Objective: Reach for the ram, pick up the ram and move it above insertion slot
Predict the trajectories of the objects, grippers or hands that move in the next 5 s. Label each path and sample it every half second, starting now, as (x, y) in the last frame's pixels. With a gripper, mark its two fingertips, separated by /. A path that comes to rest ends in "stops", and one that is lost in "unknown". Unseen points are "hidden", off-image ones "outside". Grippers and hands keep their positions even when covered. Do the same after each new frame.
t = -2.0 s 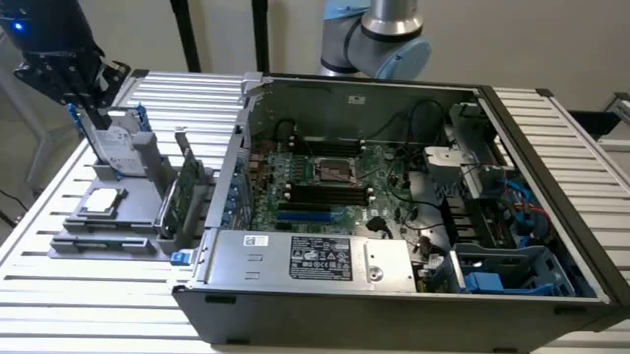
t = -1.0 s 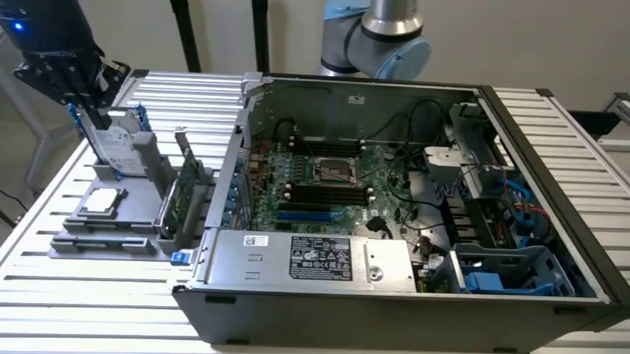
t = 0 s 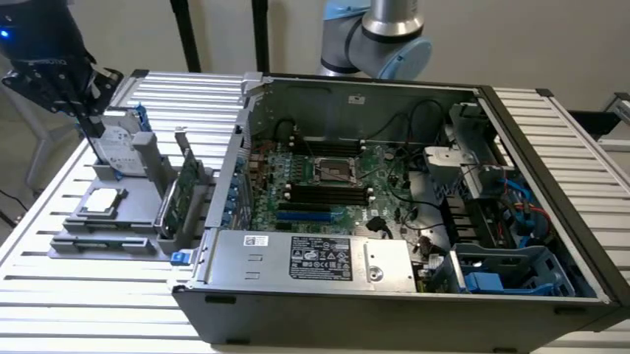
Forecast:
gripper: (103, 132)/(102, 132) (91, 142)/(91, 142) (81, 154)/(81, 154) (75, 164)/(75, 163) stops

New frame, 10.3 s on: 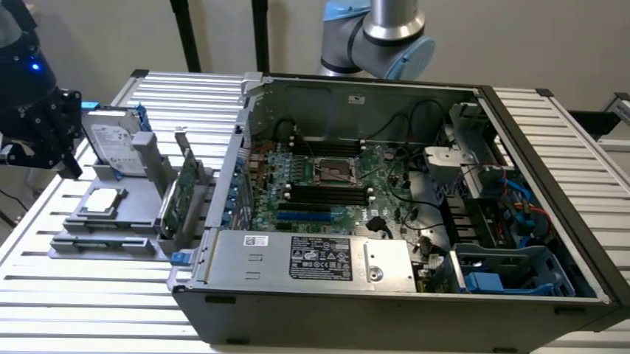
gripper: (74, 176)/(74, 177) (74, 177)/(74, 178) (75, 178)/(75, 178) (75, 178)/(75, 178) (76, 175)/(73, 181) (79, 170)/(70, 187) (82, 172)/(71, 191) (84, 177)/(74, 196) (86, 182)/(76, 201) (88, 187)/(78, 206) (90, 192)/(80, 211)

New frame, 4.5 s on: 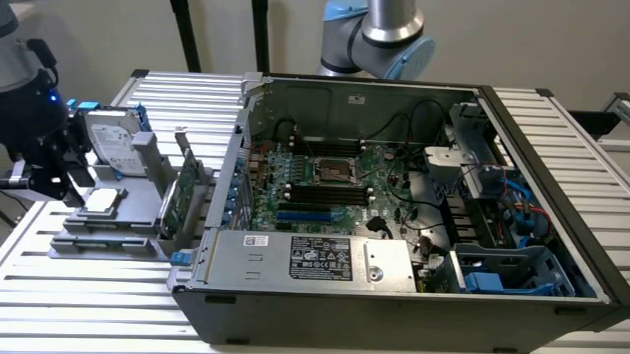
gripper: (88, 187)/(78, 206) (90, 192)/(80, 211) (92, 197)/(83, 216) (94, 202)/(85, 220) (96, 207)/(88, 225) (98, 212)/(89, 231) (100, 217)/(91, 236) (101, 222)/(93, 241) (103, 226)/(95, 246) (105, 231)/(97, 250) (108, 234)/(99, 253)

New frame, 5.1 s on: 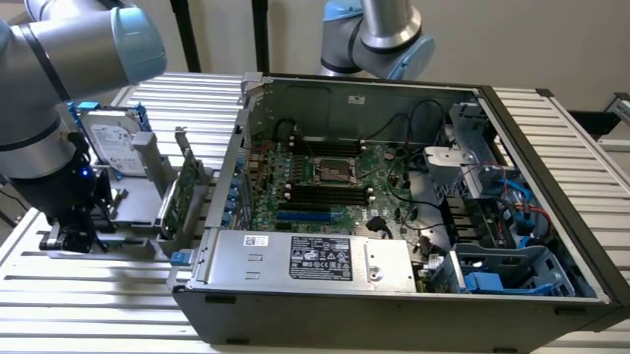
green RAM module: (101, 242) (101, 242) (101, 242) (101, 242) (101, 242) (101, 242) (101, 242) (99, 241) (96, 239) (93, 235) (88, 229)
gripper: (108, 235)/(100, 254) (109, 236)/(101, 255) (110, 237)/(102, 256) (108, 242)/(104, 251) (107, 245)/(106, 248) (107, 245)/(106, 247) (107, 245)/(106, 247) (106, 244)/(105, 246) (105, 242)/(104, 244) (102, 238)/(101, 240) (99, 233)/(98, 235)

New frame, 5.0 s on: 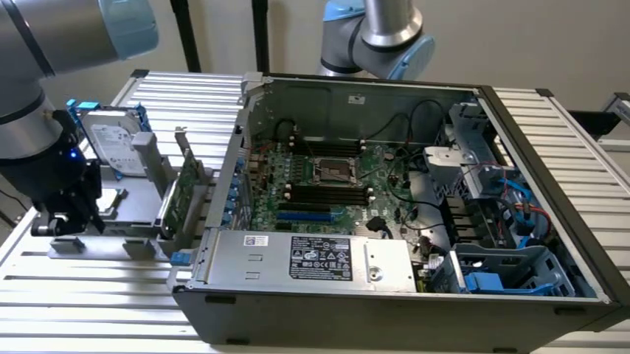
green RAM module: (88, 229) (83, 221) (79, 212) (84, 203) (91, 192) (100, 182) (111, 169) (124, 158) (139, 147) (159, 142) (175, 139)
gripper: (99, 233)/(98, 235) (93, 225)/(92, 227) (88, 216)/(87, 218) (88, 206)/(87, 208) (97, 196)/(96, 198) (108, 185)/(107, 187) (121, 172)/(120, 174) (135, 159)/(134, 161) (151, 148)/(150, 150) (171, 141)/(170, 143) (192, 138)/(192, 141)

